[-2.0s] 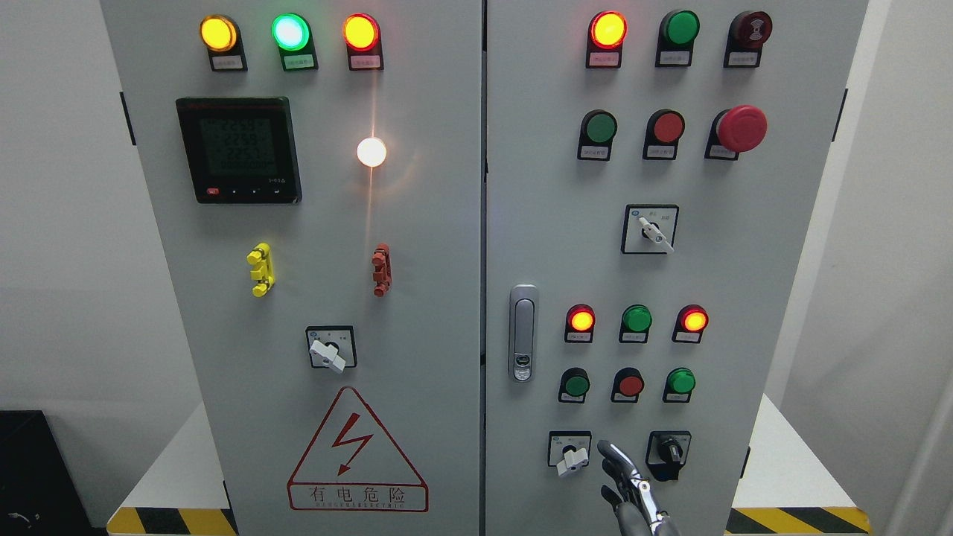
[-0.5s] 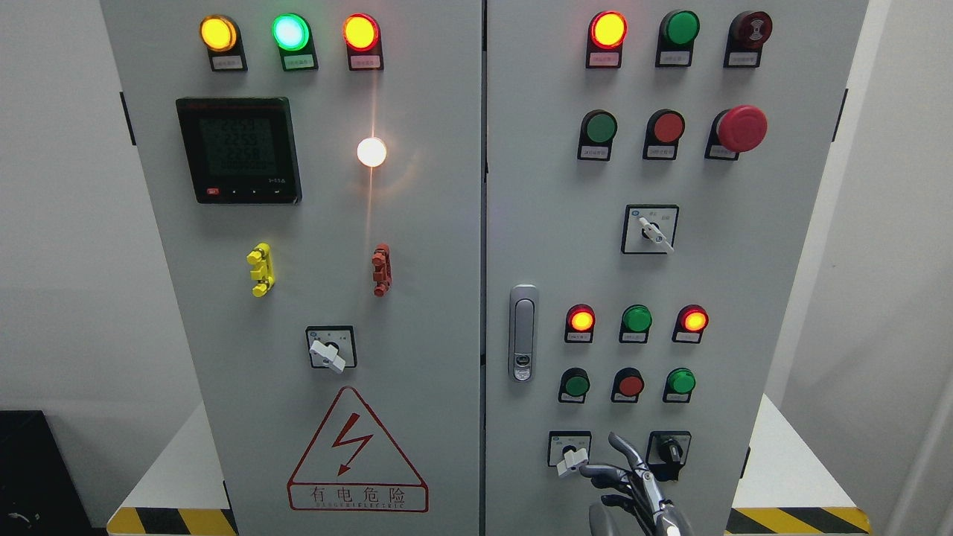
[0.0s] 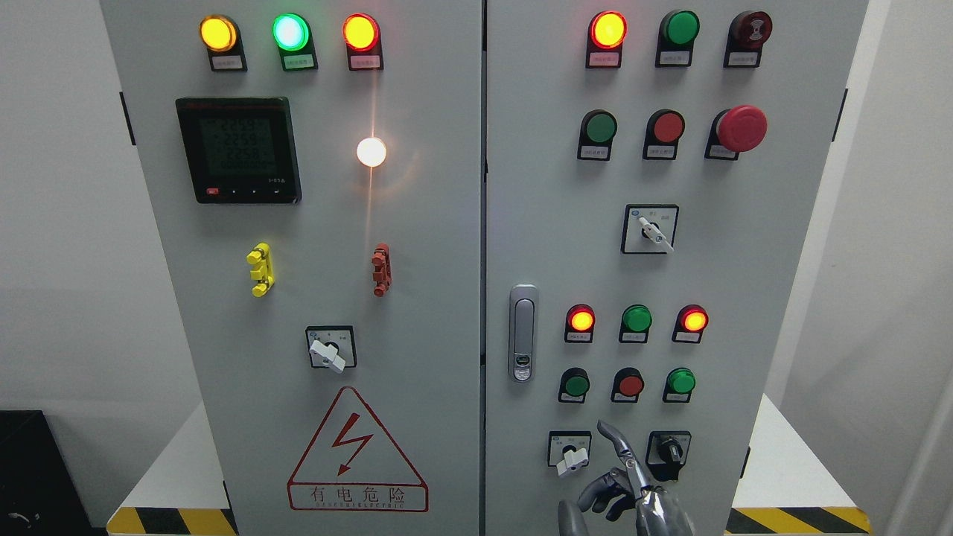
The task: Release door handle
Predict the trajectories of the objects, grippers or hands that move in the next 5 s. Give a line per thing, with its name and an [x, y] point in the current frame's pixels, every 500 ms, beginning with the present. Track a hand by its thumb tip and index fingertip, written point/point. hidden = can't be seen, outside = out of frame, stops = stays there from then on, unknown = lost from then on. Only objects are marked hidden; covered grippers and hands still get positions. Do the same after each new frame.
grey robot hand: [564, 505]/[600, 424] [543, 485]/[582, 400] [518, 480]/[558, 393] [499, 479]/[533, 391] [494, 470]/[524, 382] [493, 459]/[521, 372] [494, 451]/[521, 365] [493, 445]/[521, 360] stops

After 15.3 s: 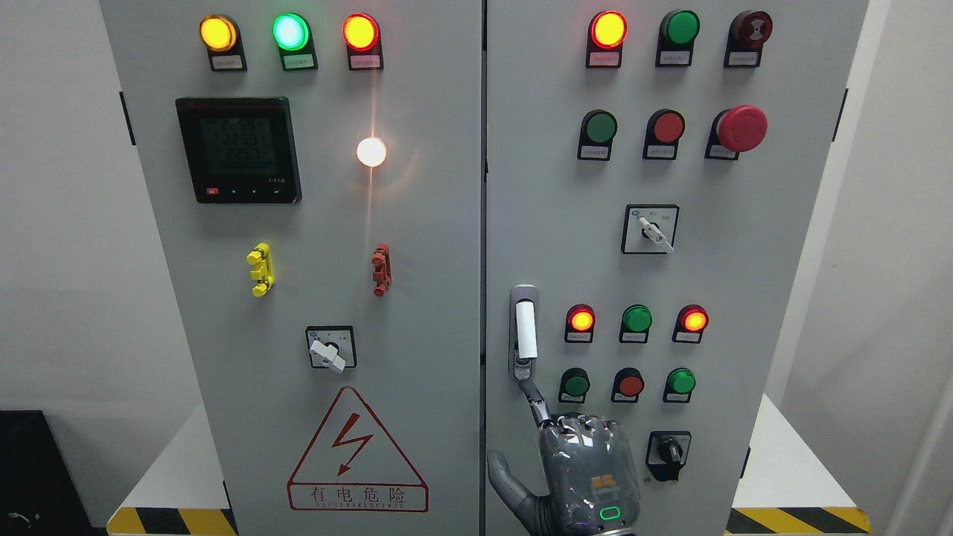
grey robot hand: [493, 454]/[523, 381] [499, 457]/[527, 411] [501, 454]/[533, 430] [499, 445]/[541, 442] [496, 417]/[542, 419] [502, 393]/[552, 410] [505, 378]/[555, 398] [504, 367]/[554, 385] [502, 360]/[553, 378] [505, 353]/[555, 371] [506, 349]/[557, 367]

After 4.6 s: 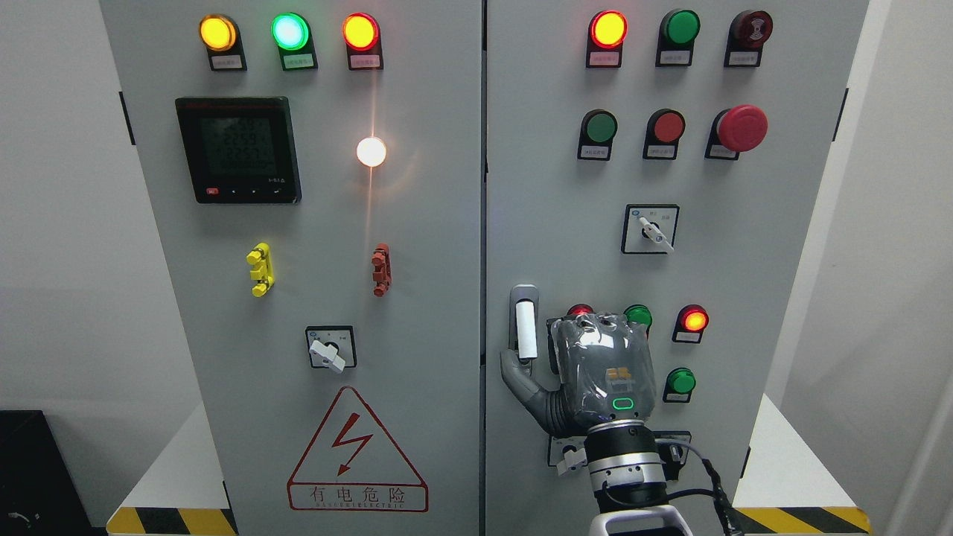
grey robot hand: [506, 351]/[555, 369] [506, 348]/[557, 366] [509, 347]/[558, 366] [513, 346]/[560, 366] [515, 345]/[561, 366] [515, 345]/[561, 366] [517, 345]/[563, 366] [519, 345]/[565, 366] [521, 344]/[566, 366] [524, 341]/[568, 364] [527, 339]/[570, 361]

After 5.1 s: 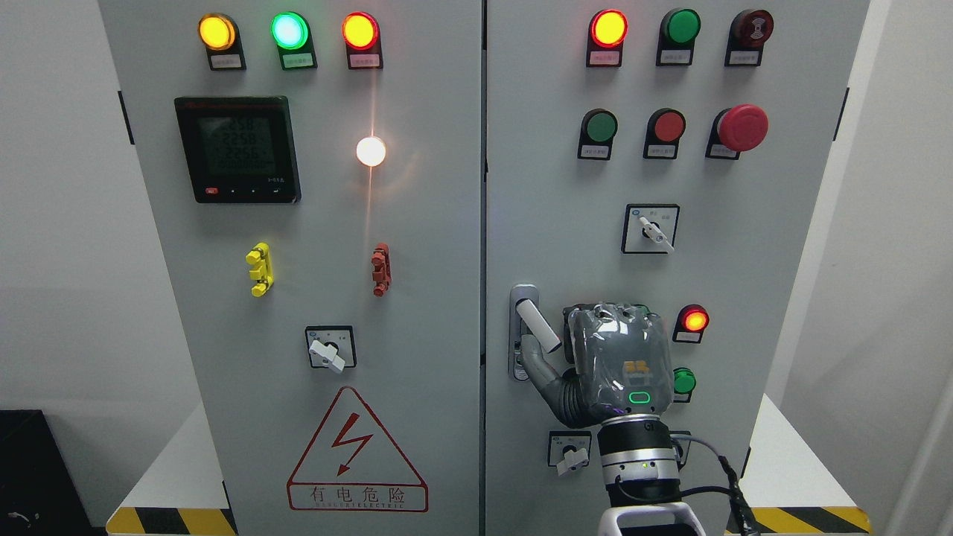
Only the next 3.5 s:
grey robot hand: [527, 338]/[570, 360] [529, 338]/[570, 360] [532, 339]/[573, 359] [538, 336]/[579, 356] [544, 331]/[584, 353] [547, 328]/[588, 351] [556, 355]/[595, 378] [564, 418]/[592, 402]

